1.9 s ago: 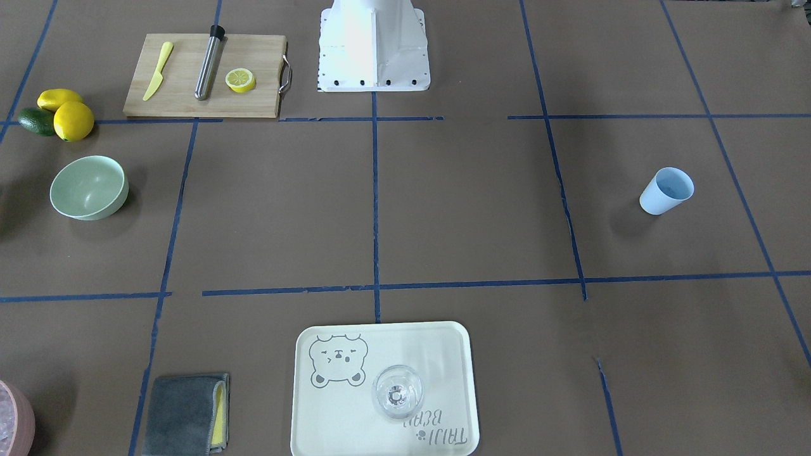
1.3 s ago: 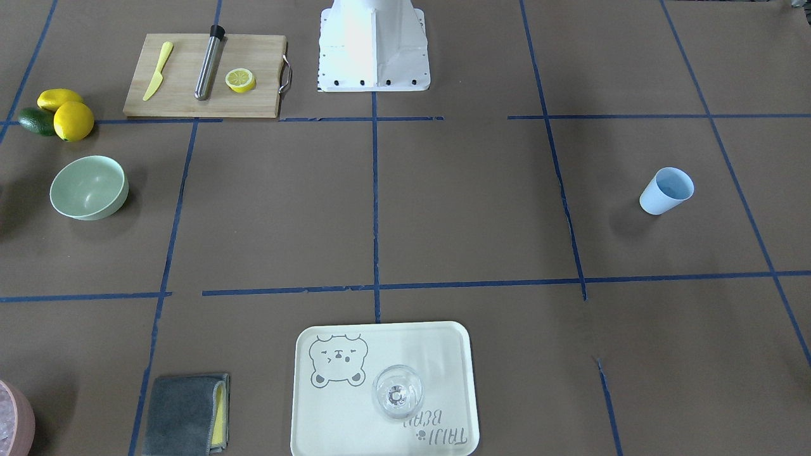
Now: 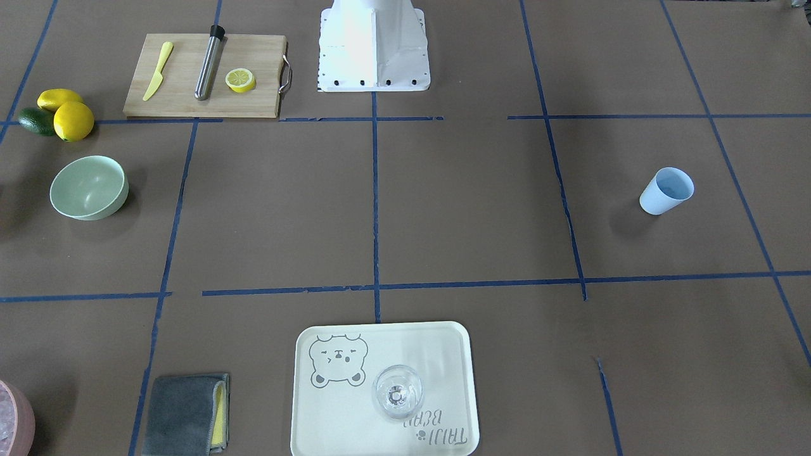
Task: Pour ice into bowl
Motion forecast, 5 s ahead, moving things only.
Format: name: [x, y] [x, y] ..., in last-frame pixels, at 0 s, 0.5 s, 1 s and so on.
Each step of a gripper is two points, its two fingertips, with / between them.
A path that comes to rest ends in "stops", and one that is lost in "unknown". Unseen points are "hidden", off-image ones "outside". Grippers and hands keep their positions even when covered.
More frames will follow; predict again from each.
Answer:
green bowl: [89, 187] [89, 187] [89, 187] [89, 187] [89, 187] [150, 195] [232, 198] [365, 191] [466, 187] [473, 192] [480, 197]
robot's right gripper: outside outside [32, 179]/outside [73, 191]/[34, 200] [64, 197]/[56, 198] [86, 197]/[84, 198] [200, 207]/[198, 207] [347, 187]/[345, 187] [445, 191]/[443, 191] [458, 196]/[456, 196] [464, 198]/[448, 198]

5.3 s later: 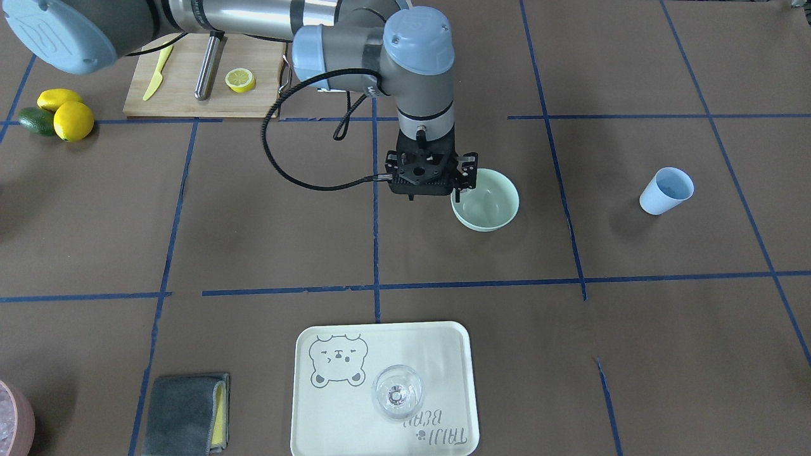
robot's left gripper: outside outside outside [784, 184]/[734, 169] [760, 157]/[715, 143] [752, 160]/[707, 151] [726, 165]/[682, 160] [695, 164]/[653, 161] [684, 164]/[644, 164] [683, 172]/[643, 172] [682, 181]/[642, 183]
robot's right gripper: [454, 201]/[416, 200] [319, 214]/[260, 224] [194, 239]/[130, 252] [84, 246]/[16, 258] outside outside stops

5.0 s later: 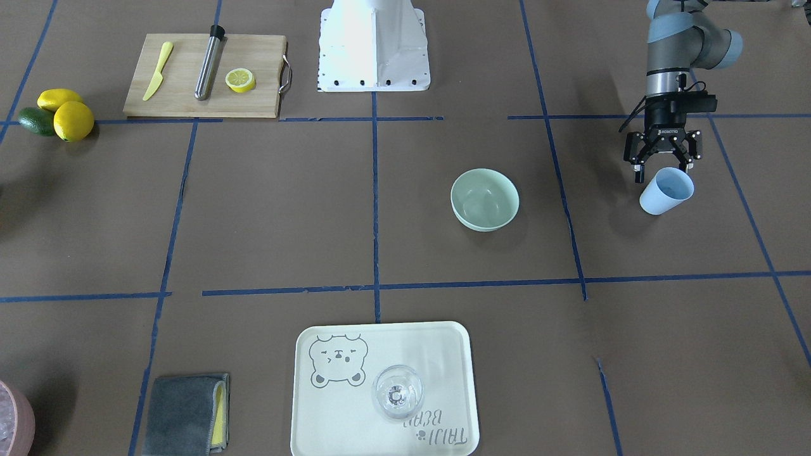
light blue cup: [667, 190] [667, 190] [667, 190] [667, 191] [667, 193] [659, 191] [642, 183] [624, 176] [604, 180] [584, 185] [565, 191]
ice cubes: hidden hidden hidden hidden hidden [659, 195] [642, 188] [625, 181] [604, 185] [583, 191] [561, 197]
robot's left gripper: [682, 181]/[642, 183] [687, 185]/[647, 188] [687, 193]/[648, 196] [688, 197]/[649, 201] [683, 202]/[645, 206] [681, 206]/[652, 209] [677, 202]/[649, 203] [640, 193]/[609, 188] [615, 198]/[582, 193] [589, 212]/[555, 210] [585, 207]/[553, 209]

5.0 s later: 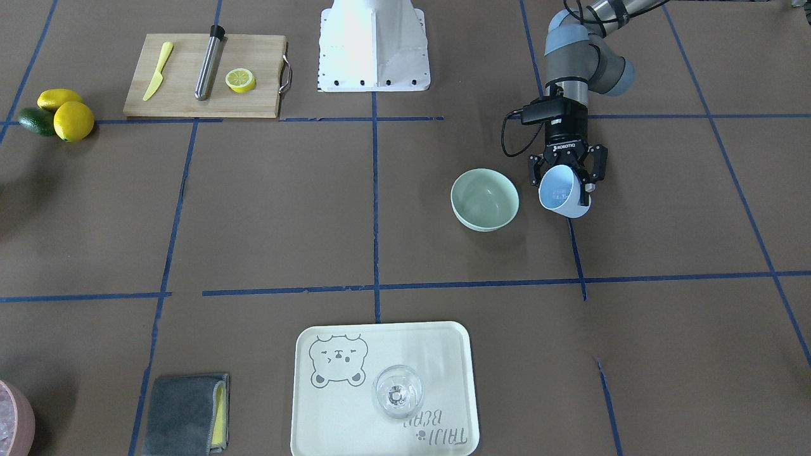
light blue cup: [564, 191] [556, 190] [548, 189] [541, 187] [540, 186] [540, 185] [537, 180] [534, 174] [521, 165] [517, 151] [521, 136]
ice cubes: [560, 198] hidden hidden hidden hidden [479, 206] stops
robot's left gripper: [584, 207]/[552, 209] [556, 199]/[532, 202] [550, 200]/[535, 204] [544, 199]/[538, 204] [537, 198]/[539, 203] [539, 196]/[544, 202] [536, 193]/[542, 200] [540, 180]/[535, 191] [533, 180]/[510, 184] [529, 171]/[495, 162] [532, 160]/[499, 144]

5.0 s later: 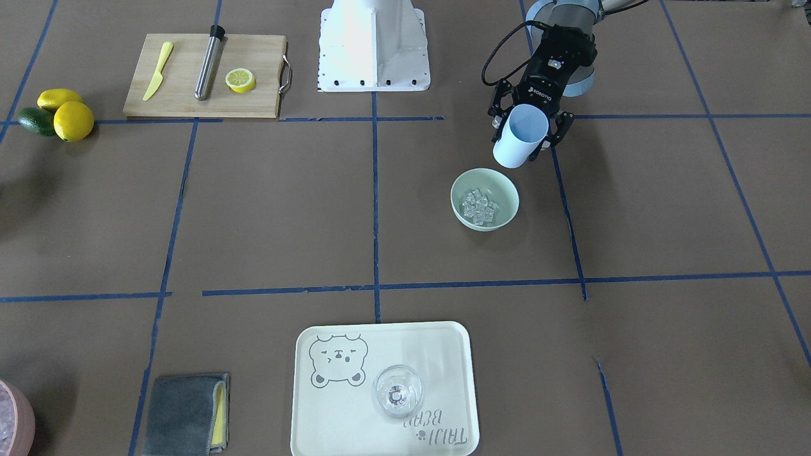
light blue cup: [521, 136] [576, 143] [630, 151] [680, 160] [696, 173] [707, 185] [689, 184] [671, 184] [657, 184] stops
robot's left gripper: [532, 160]/[499, 143] [561, 162]/[528, 148] [633, 173]/[597, 162] [700, 181]/[666, 175] [720, 194]/[689, 191] [724, 201]/[694, 200] [711, 203]/[680, 203] [684, 200]/[655, 199] [669, 199]/[641, 197] [669, 199]/[641, 197] [674, 195]/[635, 193]

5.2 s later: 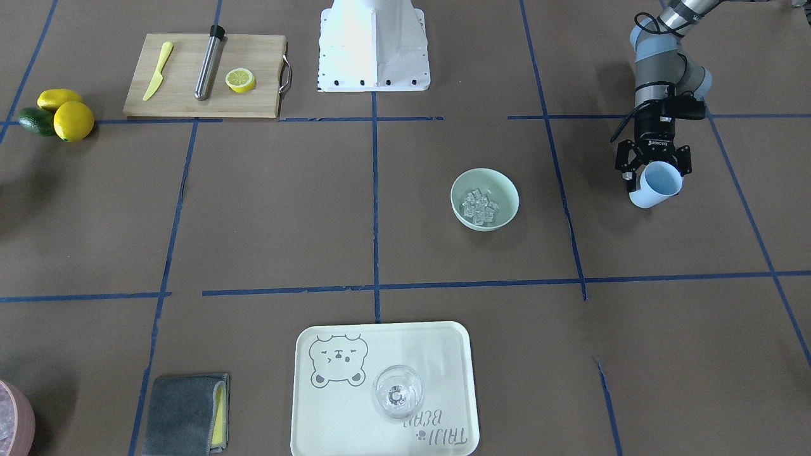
robot's left gripper: [672, 195]/[633, 192] [667, 188]/[626, 182] [684, 190]/[640, 184] [703, 195]/[655, 189] [736, 210]/[683, 202] outside/[763, 211] outside outside outside stops
robot's right gripper: outside outside outside outside outside outside outside outside [3, 192]/outside [177, 191]/[117, 201] [329, 190]/[276, 193]

